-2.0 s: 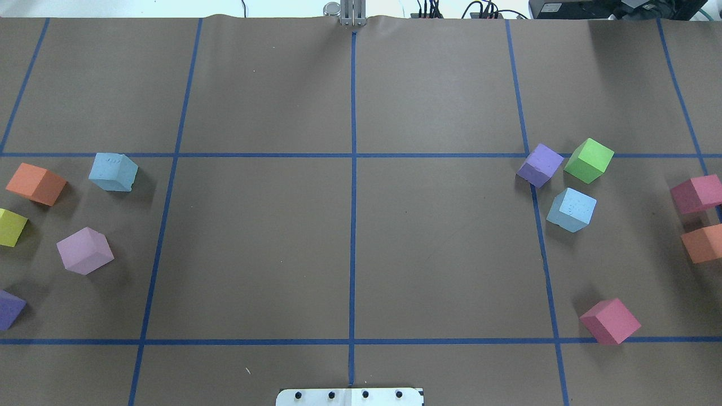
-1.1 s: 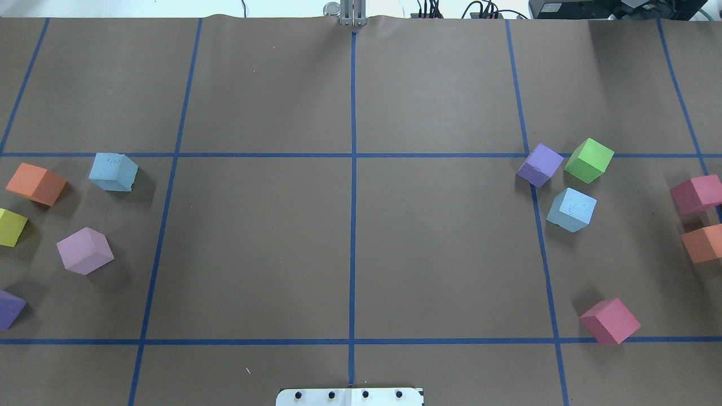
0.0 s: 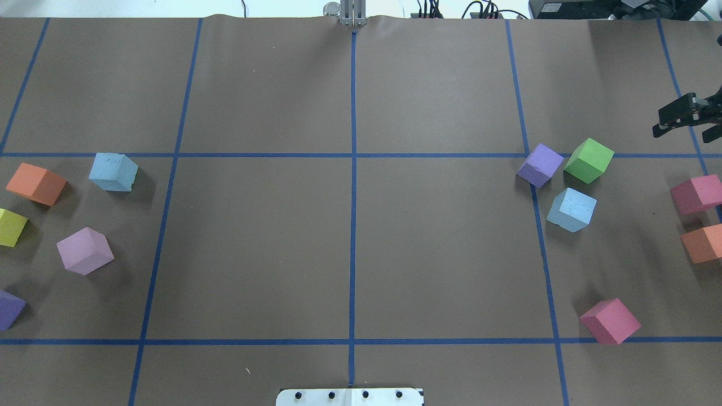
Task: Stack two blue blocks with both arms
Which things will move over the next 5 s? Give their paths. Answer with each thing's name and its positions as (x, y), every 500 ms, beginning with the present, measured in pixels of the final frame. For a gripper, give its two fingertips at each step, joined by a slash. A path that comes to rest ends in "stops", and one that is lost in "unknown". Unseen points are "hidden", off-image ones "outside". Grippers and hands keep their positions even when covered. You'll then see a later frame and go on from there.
robot's right gripper: (650, 136)/(697, 141) (594, 163)/(638, 169) (580, 176)/(623, 181) (569, 186)/(612, 191) (567, 198)/(610, 201) (563, 202)/(606, 206) (562, 201)/(605, 207) (558, 204)/(600, 211) (549, 210)/(591, 217) (549, 211)/(584, 217) (550, 211)/(579, 215)

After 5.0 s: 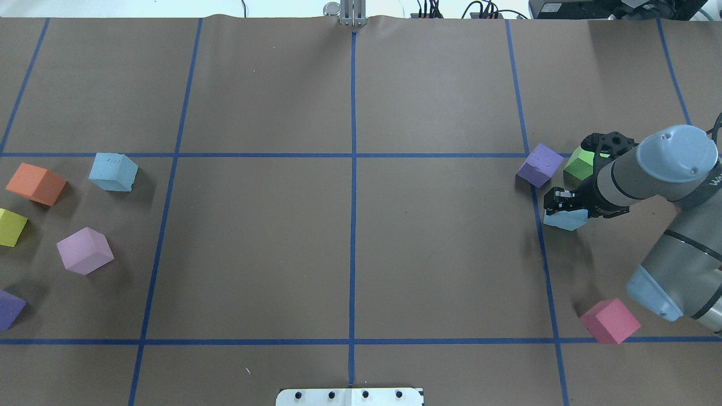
light blue block: (566, 210) (563, 205) (542, 204) (478, 196) (429, 198) (399, 205) (381, 215) (373, 226) (369, 234) stops
robot's left gripper: outside outside outside outside outside/(35, 124) (47, 133)/(92, 126) (76, 137)/(118, 132) (81, 140)/(123, 135) (88, 151)/(129, 149) (86, 160)/(127, 161) (87, 164)/(128, 166)
robot's right gripper: (550, 211)/(579, 215) (552, 205)/(579, 209) (529, 206)/(555, 209) (463, 196)/(490, 198) (416, 200)/(445, 200) (384, 208)/(412, 207) (362, 221)/(391, 221) (357, 233)/(385, 232) (356, 238)/(384, 237) stops

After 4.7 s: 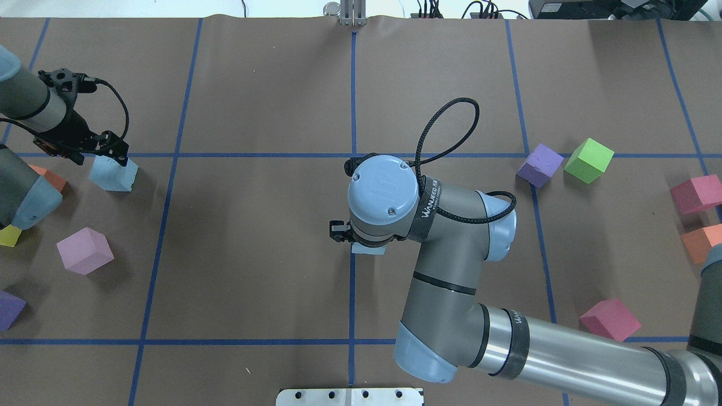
light blue block: (369, 236) (364, 237) (360, 239) (356, 240) stops
light blue block: (114, 171) (114, 171) (114, 171) (114, 171) (114, 171) (122, 166) (137, 156) (154, 145) (230, 139) (295, 140) (324, 161)
robot's left gripper: (85, 162)/(126, 163) (89, 165)/(129, 166) (90, 165)/(130, 166) (90, 166)/(130, 167) (94, 173)/(134, 174) (103, 177)/(133, 177) (113, 174)/(136, 173) (153, 147)/(177, 144) (225, 135)/(250, 130) (289, 144)/(314, 139) (315, 164)/(340, 160)
robot's right gripper: (356, 240)/(384, 239) (355, 242)/(384, 242) (349, 243)/(377, 243) (343, 244)/(371, 243) (340, 244)/(371, 244) (335, 243)/(377, 242) (343, 227)/(387, 228) (402, 197)/(448, 198) (475, 160)/(521, 158) (546, 139)/(591, 134) (570, 138)/(615, 131)

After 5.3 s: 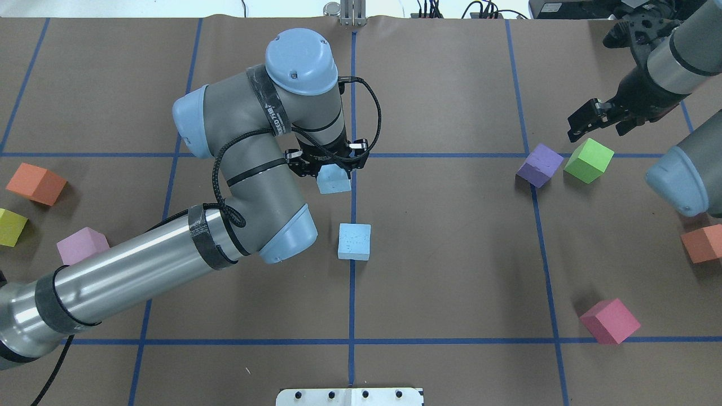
light blue block: (333, 176) (340, 199) (345, 217) (349, 234) stops
robot's left gripper: (321, 178)/(347, 174) (328, 201)/(354, 199) (335, 217)/(361, 216) (337, 237)/(363, 237) (338, 241)/(364, 241) (339, 241)/(365, 241) (339, 240)/(373, 239) (335, 239)/(378, 237) (327, 223)/(375, 223) (284, 172)/(333, 175) (170, 100)/(222, 101)
robot's right gripper: (572, 138)/(616, 131) (572, 138)/(617, 132) (571, 138)/(616, 132) (571, 139)/(616, 132) (572, 139)/(616, 132) (572, 139)/(616, 132) (572, 139)/(616, 132) (572, 139)/(616, 132) (571, 139)/(616, 132) (582, 129)/(626, 120) (634, 90)/(681, 82)

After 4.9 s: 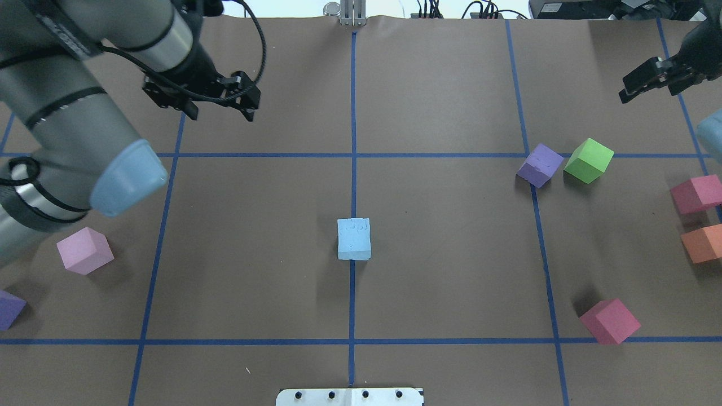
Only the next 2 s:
robot's left gripper: (201, 116)/(252, 118) (48, 49)/(103, 54) outside outside outside
robot's right gripper: (623, 99)/(668, 91) (686, 75)/outside outside outside outside

